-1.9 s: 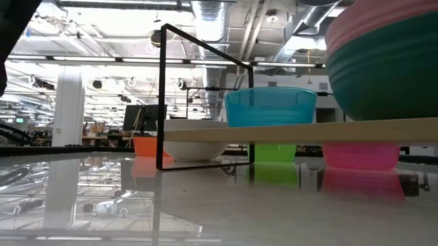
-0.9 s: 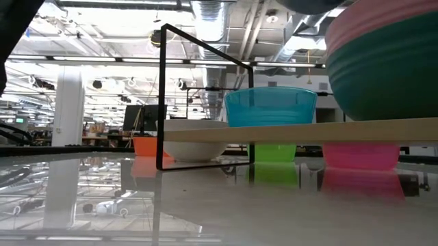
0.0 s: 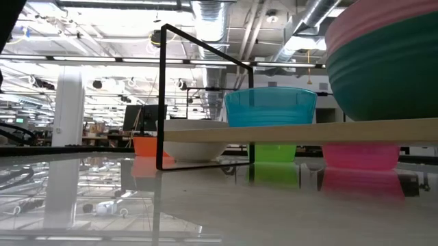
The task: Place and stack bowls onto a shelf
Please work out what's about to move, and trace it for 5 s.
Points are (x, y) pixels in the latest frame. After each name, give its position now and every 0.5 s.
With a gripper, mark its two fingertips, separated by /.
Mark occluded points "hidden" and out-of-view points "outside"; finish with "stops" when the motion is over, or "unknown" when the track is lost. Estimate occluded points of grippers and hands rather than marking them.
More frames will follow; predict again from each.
dark blue ribbed bowl: hidden (370, 3) (373, 7) (378, 12) (394, 23) (401, 29) (403, 30) (405, 32) (407, 39) (408, 44) (408, 44)
robot's left gripper: outside outside outside outside outside outside outside outside (389, 10)/(389, 10) outside outside

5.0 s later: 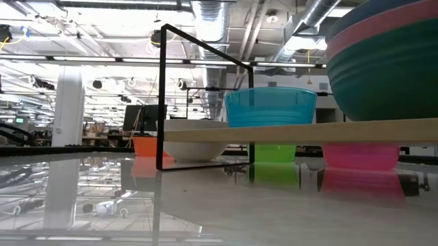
white ribbed bowl: (194, 140) (194, 140) (188, 140) (184, 118) (185, 64) (188, 27) (202, 13) (219, 1) hidden hidden hidden
robot's left gripper: outside (163, 95)/(170, 92) (161, 131)/(170, 128) (167, 139)/(169, 138) (162, 78)/(162, 78) (178, 33)/(178, 33) (192, 36)/(192, 36) (208, 8)/(208, 8) outside outside outside

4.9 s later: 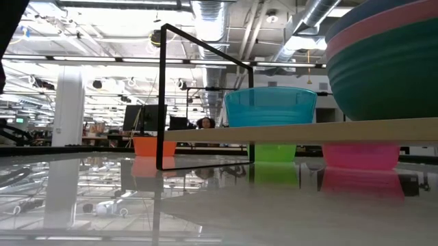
white ribbed bowl: hidden hidden (322, 2) hidden (402, 20) (405, 30) (407, 34) stops
robot's left gripper: outside outside outside outside outside outside outside outside outside outside (227, 54)/(238, 48)

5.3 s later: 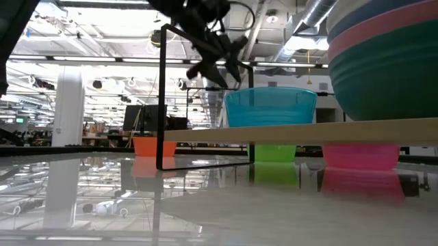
translucent lime green bowl: (272, 147) (272, 147) (272, 147) (271, 119) (269, 84) hidden hidden hidden hidden hidden hidden
translucent hot pink bowl: (361, 150) (361, 150) (361, 150) (361, 150) (361, 150) (361, 150) (361, 150) (311, 149) (253, 147) (236, 147) (236, 147)
translucent blue bowl: (270, 108) (270, 108) (270, 108) (270, 108) (270, 108) (270, 108) (270, 108) (270, 108) (264, 105) (259, 103) (259, 103)
wooden shelf with black frame: (301, 130) (301, 130) (301, 130) (301, 130) (301, 130) (301, 130) (301, 130) (301, 130) (293, 128) (287, 127) (287, 127)
robot's left gripper: (229, 85)/(240, 80) (234, 122)/(245, 116) (249, 143)/(260, 140) (249, 150)/(249, 149) (256, 100)/(256, 100) (226, 12)/(226, 12) outside outside outside outside outside
robot's right gripper: outside/(365, 0) (350, 12)/(350, 14) (351, 14)/(350, 15) (351, 15)/(351, 16) (356, 25)/(356, 26) (373, 91)/(373, 91) (345, 144)/(345, 144) (303, 172)/(303, 172) (233, 124)/(233, 124) (290, 31)/(290, 31) (353, 0)/(353, 0)

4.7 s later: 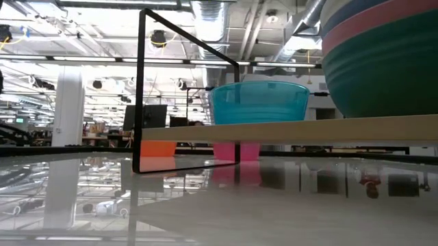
translucent lime green bowl: hidden hidden hidden (251, 29) (248, 64) (246, 77) (252, 97) stops
robot's left gripper: outside outside (261, 1)/(261, 1) (264, 40)/(264, 40) (264, 69)/(264, 69) (265, 67)/(265, 66) (281, 45)/(278, 42) (244, 42)/(245, 39) (221, 117)/(222, 116) (221, 142)/(226, 140) (220, 146)/(221, 146)
robot's right gripper: (322, 4)/(322, 5) (360, 2)/(360, 2) (364, 1)/(364, 1) (363, 2)/(363, 2) (360, 4)/(360, 4) (360, 4)/(360, 5) (360, 4)/(360, 4) (358, 6)/(358, 7) (354, 10)/(354, 11) (349, 13)/(350, 14) (348, 14)/(349, 15)

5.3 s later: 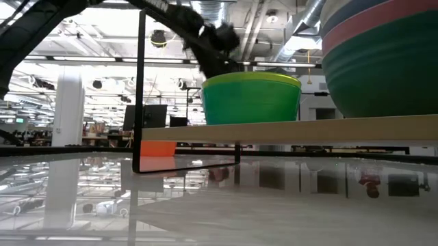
translucent lime green bowl: (252, 97) (252, 97) (252, 97) (247, 97) (240, 98) stops
translucent hot pink bowl: hidden (244, 32) (254, 25) (256, 56) (241, 83) (238, 89) stops
translucent blue bowl: (251, 103) (251, 103) (251, 103) (247, 104) (240, 104) stops
robot's left gripper: (234, 116)/(234, 116) (252, 20)/(252, 20) (268, 4)/(268, 4) (260, 66)/(260, 66) (260, 71)/(260, 70) (267, 54)/(261, 48) (261, 60)/(261, 60) (267, 45)/(267, 45) (200, 36)/(200, 35) (159, 108)/(161, 106) (151, 149)/(156, 149)
robot's right gripper: (349, 14)/(349, 14) (349, 14)/(349, 14) (355, 15)/(355, 15) (360, 16)/(360, 17) (360, 16)/(360, 17) (360, 16)/(360, 17) (360, 16)/(360, 17) (359, 16)/(360, 17) (358, 17)/(358, 18) (358, 17)/(358, 18) (356, 23)/(357, 24)

